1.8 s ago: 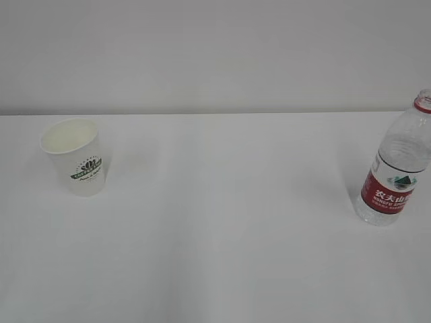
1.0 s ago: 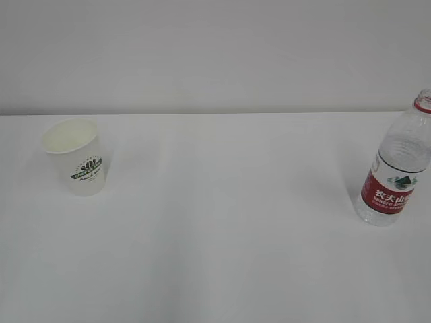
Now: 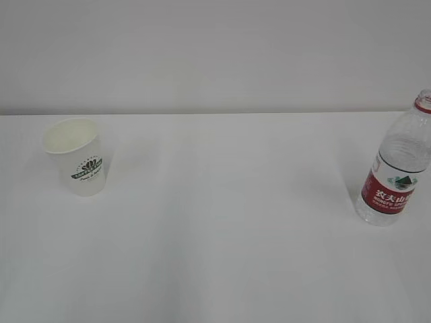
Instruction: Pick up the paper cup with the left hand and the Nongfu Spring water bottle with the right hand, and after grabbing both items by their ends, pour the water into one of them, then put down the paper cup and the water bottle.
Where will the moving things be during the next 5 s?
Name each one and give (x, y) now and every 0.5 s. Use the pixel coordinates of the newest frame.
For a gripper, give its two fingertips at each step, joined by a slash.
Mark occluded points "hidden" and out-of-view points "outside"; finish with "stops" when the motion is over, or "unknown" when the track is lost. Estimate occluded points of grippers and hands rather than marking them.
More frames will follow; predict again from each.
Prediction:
robot's right gripper: outside outside outside outside outside outside outside (426, 97)/outside outside outside outside

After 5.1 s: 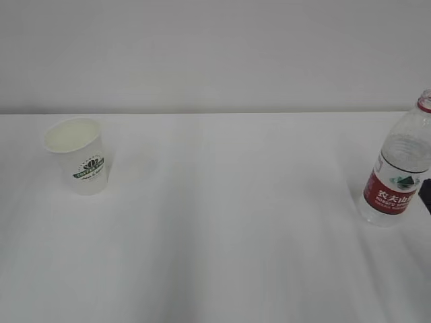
robot's left gripper: outside outside outside/(7, 202) outside/(27, 224) (1, 233)/(30, 236) outside/(27, 233) outside/(24, 231) outside/(33, 232) stops
robot's right gripper: (425, 191)/outside (408, 184)/outside (407, 181)/outside (403, 196)/outside (408, 200)/outside (402, 208)/outside (409, 207)/outside (394, 210)/outside (402, 208)/outside (394, 211)/outside (382, 201)/(424, 197)

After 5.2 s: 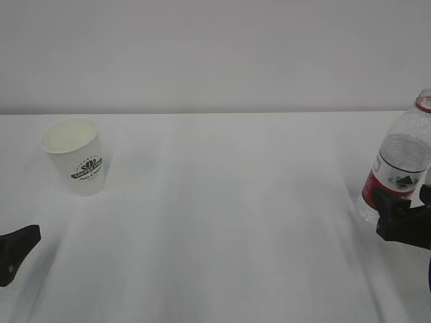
clear water bottle with red label: (397, 163) (396, 162) (394, 161) (395, 160) (395, 159) (397, 158) (405, 146) (411, 134) (417, 123) (415, 126) (413, 128)
robot's left gripper: outside/(32, 233) outside/(32, 233) outside/(32, 233) outside/(32, 233) outside/(32, 233) outside/(31, 233) outside/(31, 233) outside/(30, 232) (1, 219)/(42, 222) (10, 203)/(50, 206) (22, 169)/(61, 172)
robot's right gripper: (377, 198)/(418, 195) (373, 190)/(413, 187) (364, 182)/(403, 179) (362, 164)/(402, 160) (366, 164)/(399, 160) (367, 163)/(399, 160) (374, 146)/(407, 142) (384, 129)/(418, 125) (388, 124)/(424, 120) (385, 127)/(420, 122) (385, 128)/(420, 123)

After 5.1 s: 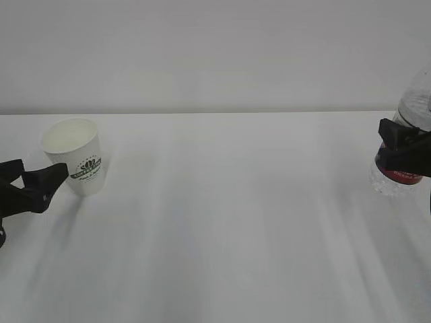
robot's left gripper: (24, 166)/(62, 168) (36, 182)/(73, 185) (44, 192)/(79, 194) (53, 183)/(87, 189) (53, 183)/(87, 191) (58, 181)/(91, 189) (60, 182)/(93, 187) (66, 167)/(98, 172) (68, 155)/(99, 160) (71, 156)/(97, 160) (84, 159)/(107, 165)

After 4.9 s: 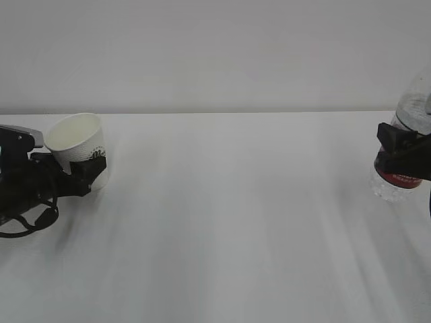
white paper cup: (80, 151) (85, 148) (88, 146) (92, 154) (103, 168) (130, 185) (166, 207) (187, 220) (209, 233) (213, 235) (214, 237)
clear water bottle with red label: (412, 133) (412, 133) (411, 133) (408, 133) (402, 133) (389, 137) (375, 142) (365, 145) (355, 145) (337, 135) (317, 122)
robot's left gripper: (79, 158)/(103, 163) (94, 163)/(115, 170) (92, 150)/(113, 159) (95, 149)/(115, 162) (113, 170)/(127, 188) (143, 187)/(154, 211) (178, 205)/(188, 234) (197, 218)/(206, 251) (218, 230)/(228, 268) (222, 233)/(231, 272) (222, 233)/(231, 272)
robot's right gripper: (383, 132)/(418, 127) (383, 133)/(418, 128) (382, 133)/(417, 128) (380, 133)/(414, 127) (370, 138)/(403, 130) (352, 148)/(383, 135) (341, 154)/(369, 140) (329, 160)/(356, 144) (321, 163)/(346, 144) (297, 159)/(320, 137) (283, 144)/(304, 119)

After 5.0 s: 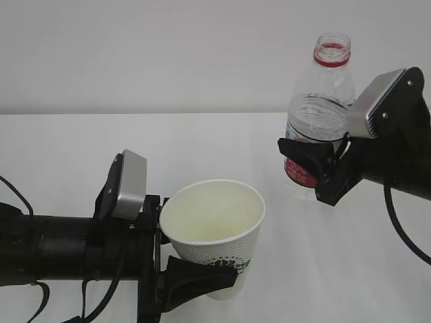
white paper cup: (213, 236) (214, 241) (215, 244) (225, 255) (224, 248) (222, 236) (221, 237) (219, 229) (218, 222) stops
clear water bottle with red label: (319, 122) (298, 128) (290, 120) (281, 126) (268, 118) (265, 114) (268, 109) (270, 109) (273, 109) (277, 104) (279, 104)
robot's left gripper: (222, 233)/(231, 272) (223, 238)/(231, 279) (223, 241)/(231, 283) (233, 252)/(241, 297) (232, 244)/(241, 287) (230, 233)/(242, 273) (225, 233)/(238, 271) (223, 231)/(236, 270) (222, 219)/(237, 255) stops
robot's right gripper: (284, 144)/(305, 120) (267, 151)/(287, 124) (261, 147)/(279, 118) (254, 154)/(271, 123) (246, 148)/(260, 114) (250, 146)/(261, 109) (255, 135)/(267, 98) (257, 135)/(267, 97) (262, 126)/(271, 89) (265, 122)/(273, 84) (264, 119)/(271, 80)

